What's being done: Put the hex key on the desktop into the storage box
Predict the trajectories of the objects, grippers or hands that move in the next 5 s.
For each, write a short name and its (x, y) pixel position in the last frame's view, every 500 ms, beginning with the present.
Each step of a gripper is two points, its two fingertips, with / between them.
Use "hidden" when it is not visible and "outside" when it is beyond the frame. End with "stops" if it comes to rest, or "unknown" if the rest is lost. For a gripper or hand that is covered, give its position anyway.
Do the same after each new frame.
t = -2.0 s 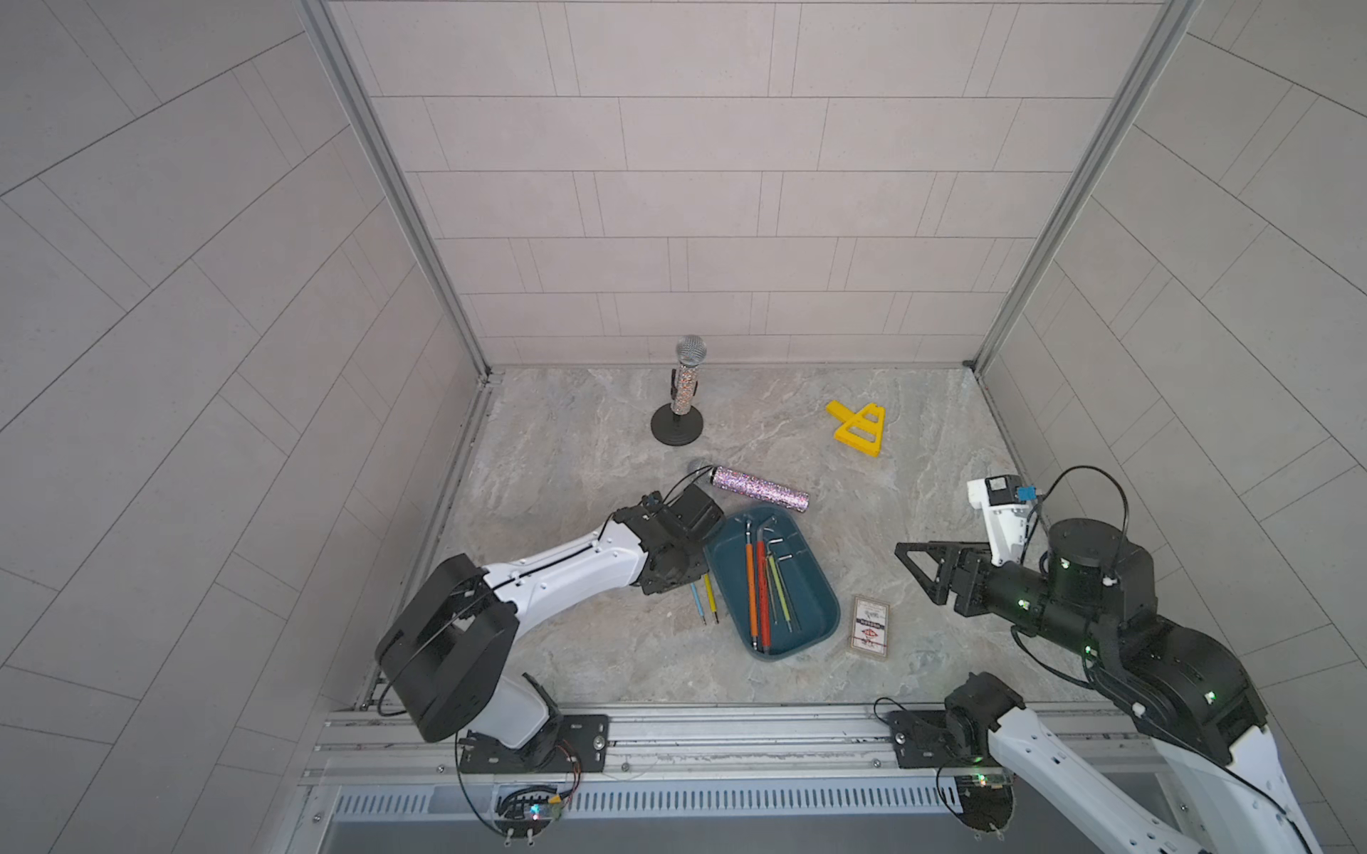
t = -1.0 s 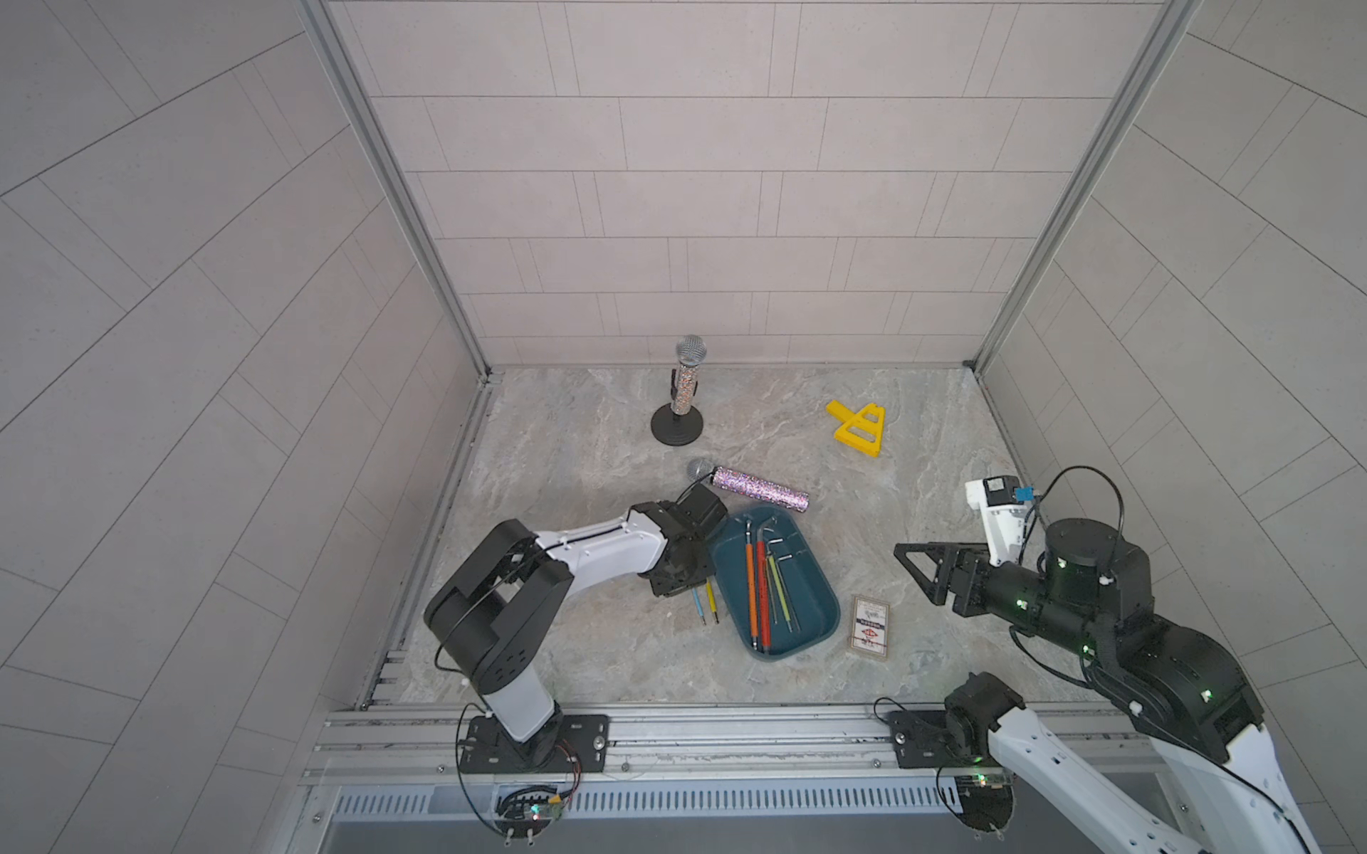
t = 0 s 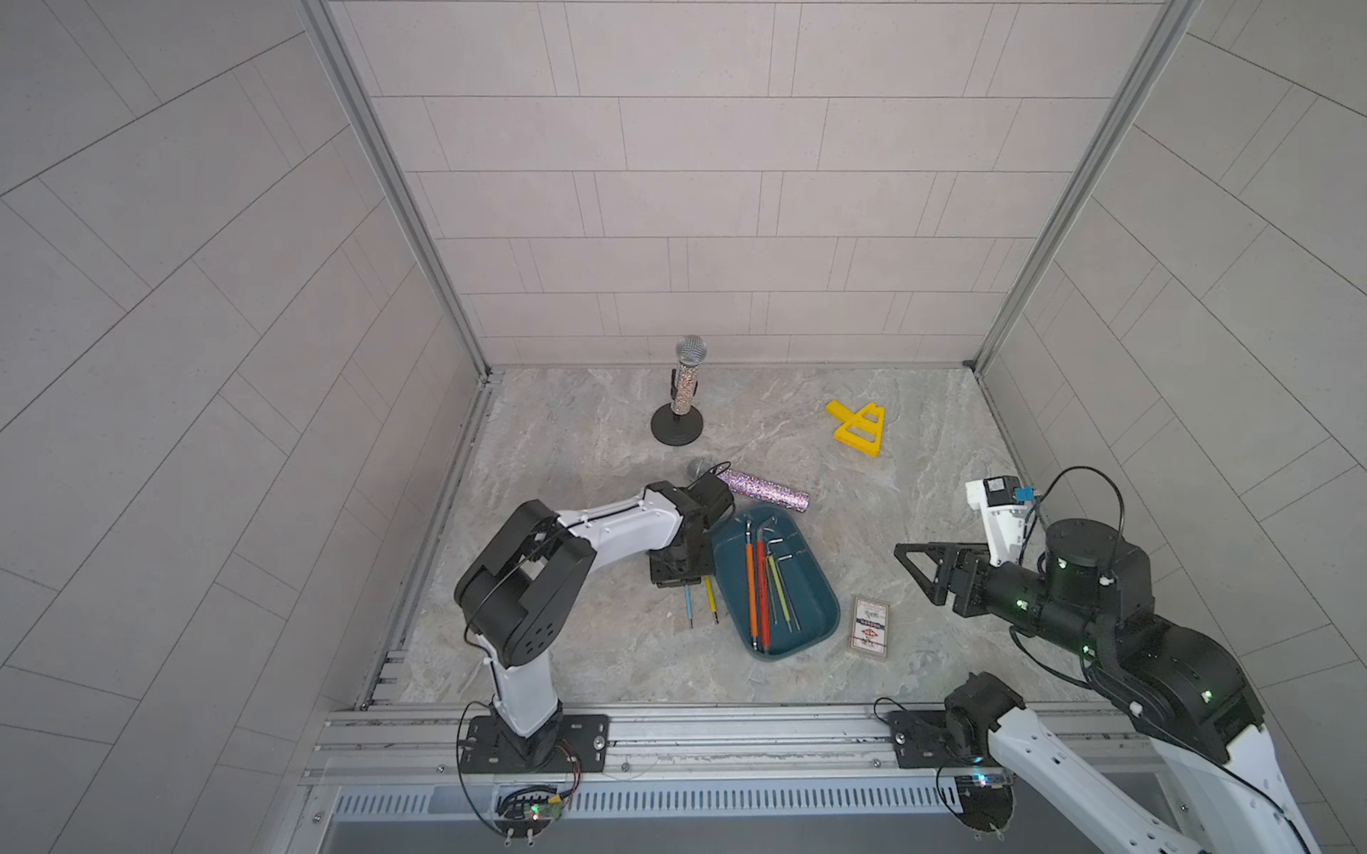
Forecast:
blue hex key: (688, 587) (669, 589) (685, 557) (728, 562) (750, 572) (771, 583) stops
left gripper: (681, 581)/(694, 579) (662, 583)/(675, 581) (678, 556)/(691, 554) (720, 556)/(733, 553) (741, 568)/(754, 565) (763, 581)/(775, 576) (761, 582)/(779, 576) (726, 567)/(748, 559) (682, 571)/(704, 561) (686, 594)/(708, 584) (693, 600)/(715, 589)

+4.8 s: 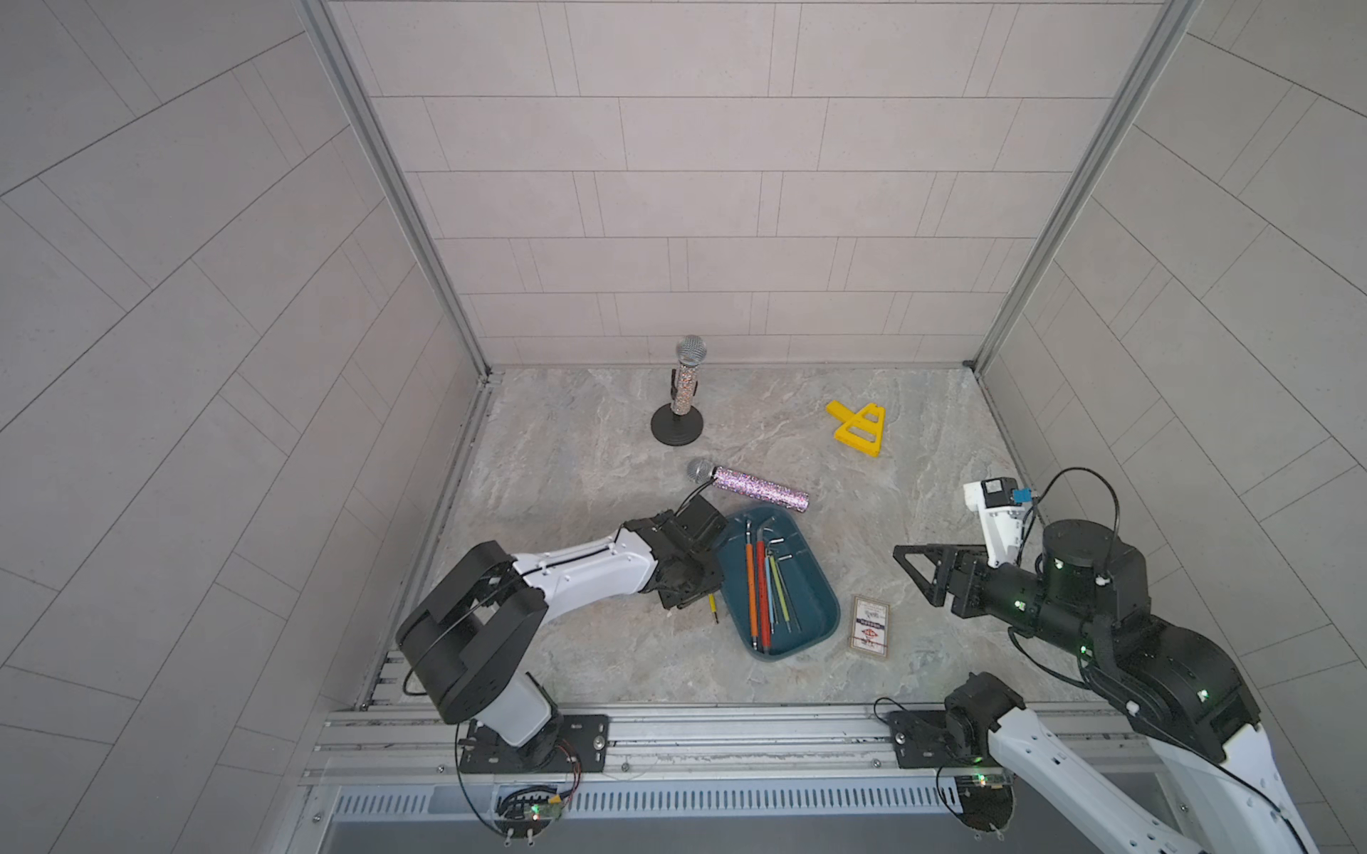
yellow hex key: (707, 579) (707, 579) (707, 579) (698, 580) (678, 581) (666, 581) (669, 562) (702, 553) (753, 566) (761, 580) (760, 587)
left gripper: (692, 600)/(715, 589) (694, 600)/(715, 589) (699, 597)/(719, 588) (692, 596)/(708, 591) (673, 593)/(687, 591) (661, 591)/(674, 589) (663, 575)/(675, 573) (696, 566)/(709, 564) (748, 574)/(760, 572) (756, 587)/(769, 585) (756, 595)/(770, 592)

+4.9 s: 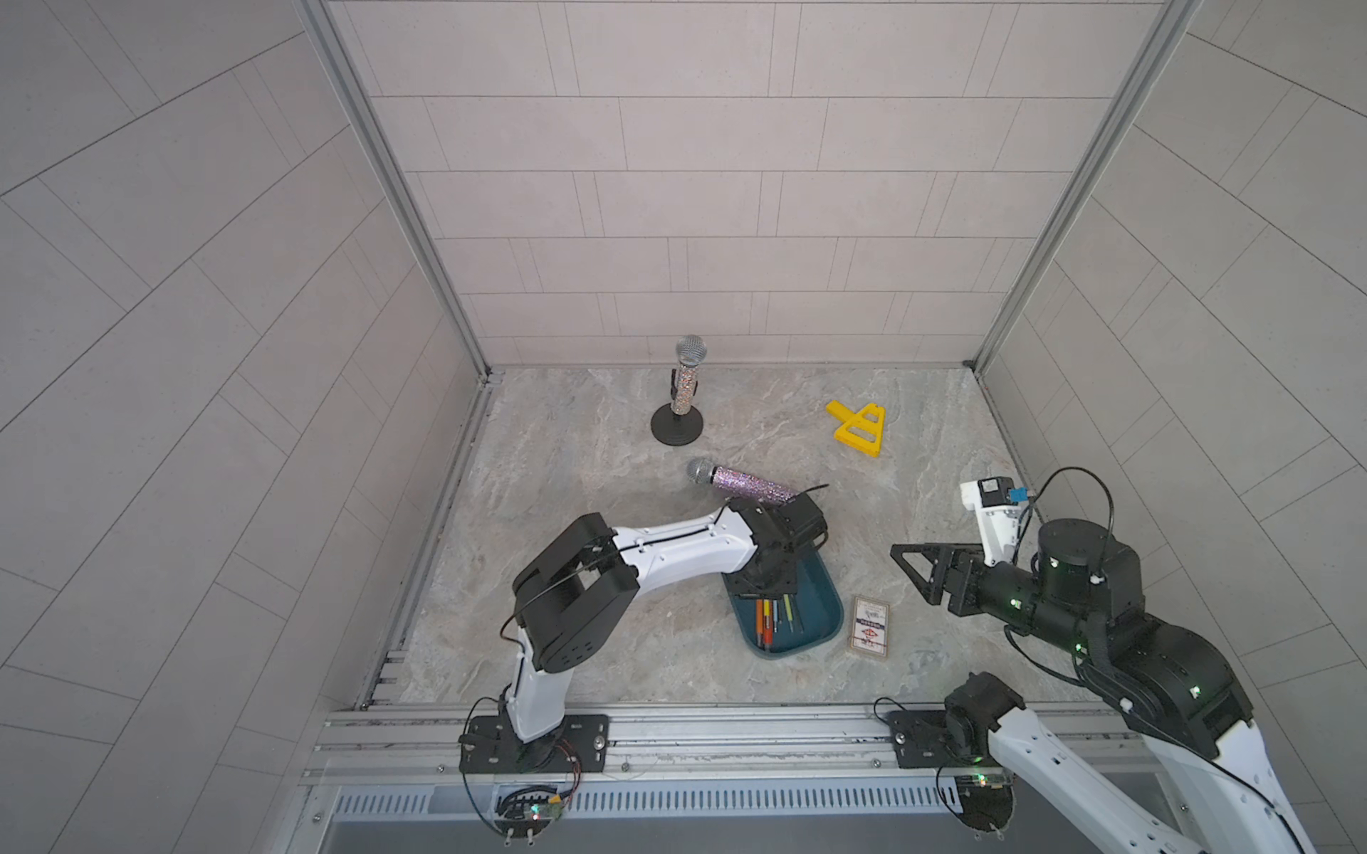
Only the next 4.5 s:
left gripper: (756, 596)/(769, 594) (755, 591)/(774, 587) (744, 571)/(770, 562) (696, 512)/(718, 527) (614, 481)/(638, 508) (541, 497)/(593, 503) (493, 521)/(576, 499) (501, 515)/(582, 496) (503, 506)/(582, 486) (502, 502)/(581, 480)
right gripper: (891, 547)/(893, 555) (889, 547)/(891, 555) (887, 545)/(889, 554) (879, 534)/(883, 543) (884, 487)/(901, 494) (883, 468)/(936, 474) (873, 481)/(961, 483) (878, 487)/(961, 490) (891, 483)/(971, 495) (895, 477)/(972, 492)

